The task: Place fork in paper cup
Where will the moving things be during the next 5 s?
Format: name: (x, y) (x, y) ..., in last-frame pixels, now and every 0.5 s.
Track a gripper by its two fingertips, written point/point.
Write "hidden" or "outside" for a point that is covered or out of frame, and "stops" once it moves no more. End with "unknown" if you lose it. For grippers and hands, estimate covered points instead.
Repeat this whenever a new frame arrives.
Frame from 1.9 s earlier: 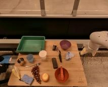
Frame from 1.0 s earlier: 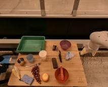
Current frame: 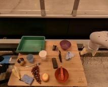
robot's right gripper: (82, 54)/(94, 55) (78, 53)/(89, 53) (66, 52)/(76, 49) (54, 53)/(62, 48) (54, 54)/(62, 48) (49, 53)/(56, 47) (37, 57)/(43, 48) (34, 61)/(39, 52) (32, 66)/(37, 56) (32, 66)/(37, 57) (31, 67)/(36, 58)

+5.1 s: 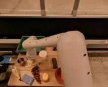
metal fork: (33, 65) (33, 65) (33, 65) (33, 65) (33, 65) (33, 65) (33, 65) (33, 65) (33, 65) (33, 67) (33, 68)
blue plastic cup: (30, 58) (30, 58) (30, 58) (30, 58) (29, 58) stops
robot's right gripper: (31, 67)/(36, 58) (30, 68)/(35, 59) (30, 68)/(35, 59) (29, 69)/(33, 60) (30, 70)/(35, 61) (30, 70)/(35, 62) (30, 71)/(35, 63) (30, 71)/(35, 63) (31, 70)/(35, 63) (32, 68)/(34, 65) (33, 67)/(33, 66)

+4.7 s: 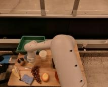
metal fork: (33, 68) (33, 68) (33, 68) (33, 68) (33, 68) (33, 68) (32, 69) (33, 69) (34, 69) (35, 63) (38, 56)
bunch of red grapes: (36, 74) (36, 74) (36, 74) (36, 74) (36, 74) (36, 74) (37, 76) stops
robot's right gripper: (33, 67)/(33, 66) (33, 67)/(33, 66) (32, 69)/(36, 63) (31, 69)/(35, 63) (31, 70)/(34, 65) (32, 70)/(34, 66) (32, 69)/(33, 68) (33, 69)/(33, 68) (33, 68)/(34, 68) (35, 63)/(36, 62) (37, 55)/(38, 55)

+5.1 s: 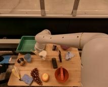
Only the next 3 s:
metal fork: (38, 55) (40, 49) (42, 45) (40, 47) (39, 49) (40, 50) (40, 51)
robot's right gripper: (38, 54)/(38, 54) (42, 47)/(42, 47) (42, 44)/(42, 44) (40, 46)/(40, 45) (39, 48)/(40, 47) (40, 50)/(40, 49) (41, 51)/(42, 51)

